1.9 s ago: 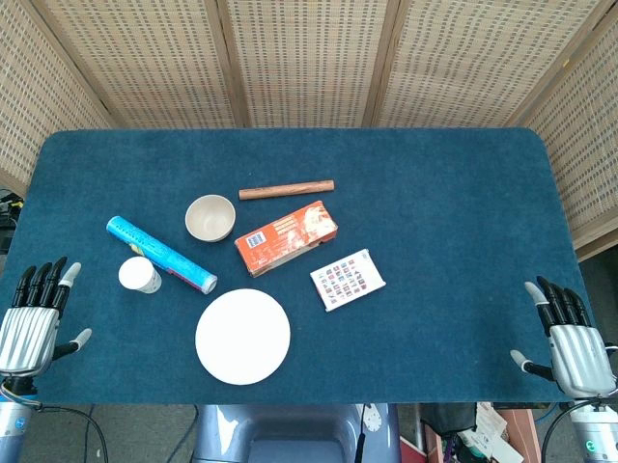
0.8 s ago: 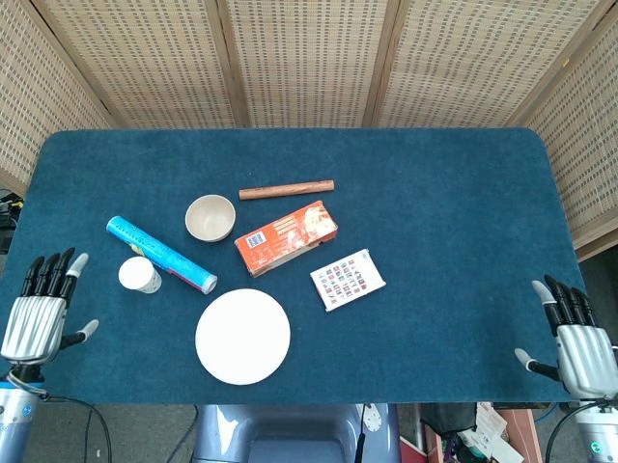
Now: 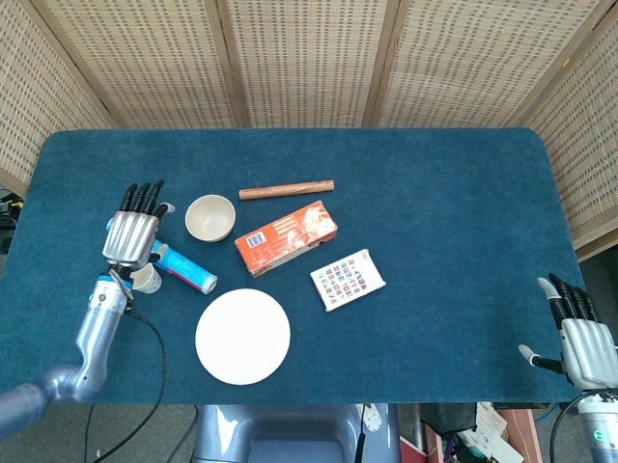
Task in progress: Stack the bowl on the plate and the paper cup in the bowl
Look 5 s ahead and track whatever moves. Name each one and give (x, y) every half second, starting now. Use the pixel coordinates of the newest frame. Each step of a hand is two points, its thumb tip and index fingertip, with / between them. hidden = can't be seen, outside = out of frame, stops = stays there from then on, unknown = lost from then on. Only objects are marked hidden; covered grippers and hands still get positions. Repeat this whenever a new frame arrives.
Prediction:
beige bowl: (210, 218) (210, 218) (210, 218) (212, 219) (219, 223) (220, 226) (214, 245) (218, 293) (235, 320) (242, 328) (240, 328)
left robot hand: (166, 247)/(174, 208) (203, 246)/(210, 216) (206, 247)/(213, 219) (209, 245)/(217, 223) (207, 247)/(214, 225) (207, 250)/(214, 229) (198, 269)/(207, 249) (198, 314)/(211, 296) (215, 337)/(230, 322) (222, 343)/(238, 327) (218, 345)/(238, 324)
right robot hand: (519, 346)/(539, 279) (530, 342)/(554, 276) (533, 341)/(558, 275) (534, 341)/(561, 275) (534, 342)/(561, 275) (533, 343)/(560, 276) (532, 345)/(558, 278) (533, 345)/(561, 278) (539, 345)/(568, 277) stops

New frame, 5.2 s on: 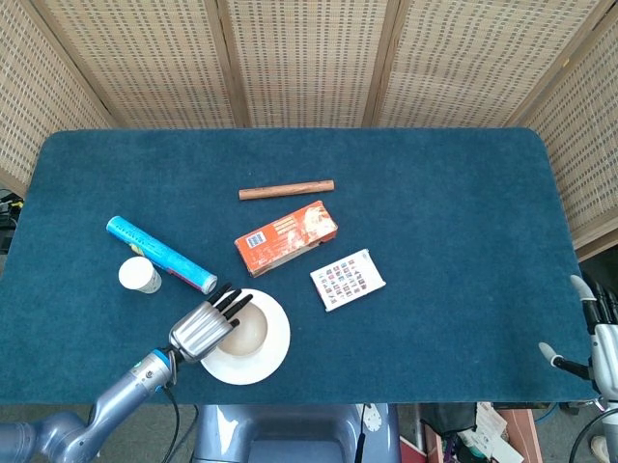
white paper cup: (140, 275) (140, 275) (140, 275) (140, 275) (140, 275) (141, 274) (142, 272) (148, 271) (174, 285) (205, 306) (224, 317)
left robot hand: (217, 345)/(238, 323) (209, 339)/(234, 303) (136, 289)/(152, 246) (109, 294)/(118, 262) (119, 299)/(126, 271) (125, 295)/(130, 272) (131, 289)/(135, 270) (139, 288)/(144, 270) (162, 302)/(169, 283) (191, 322)/(202, 304) (211, 332)/(224, 315)
right robot hand: (540, 343)/(572, 277) (540, 343)/(572, 277) (534, 345)/(562, 278) (530, 346)/(556, 279) (531, 346)/(559, 278) (532, 345)/(560, 278) (533, 345)/(561, 278) (533, 345)/(561, 278) (535, 345)/(564, 277) (538, 344)/(569, 277) (539, 344)/(571, 277)

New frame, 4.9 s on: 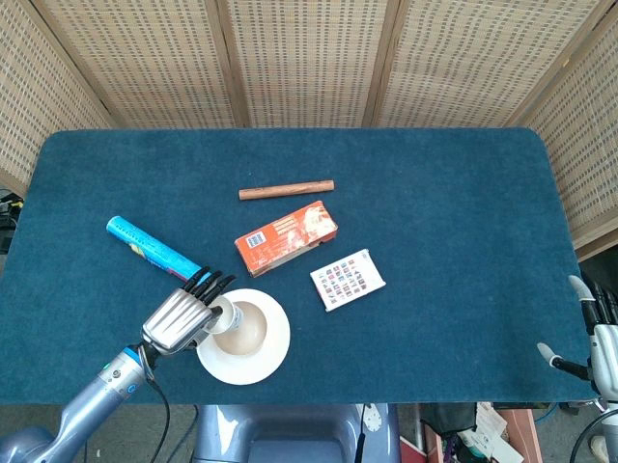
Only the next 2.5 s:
white paper cup: (220, 315) (238, 322) (235, 321) (242, 324) stops
left robot hand: (208, 330)/(220, 313) (225, 339)/(239, 322) (223, 335)/(239, 318) (227, 339)/(243, 316) (217, 334)/(237, 303) (192, 307)/(211, 264)

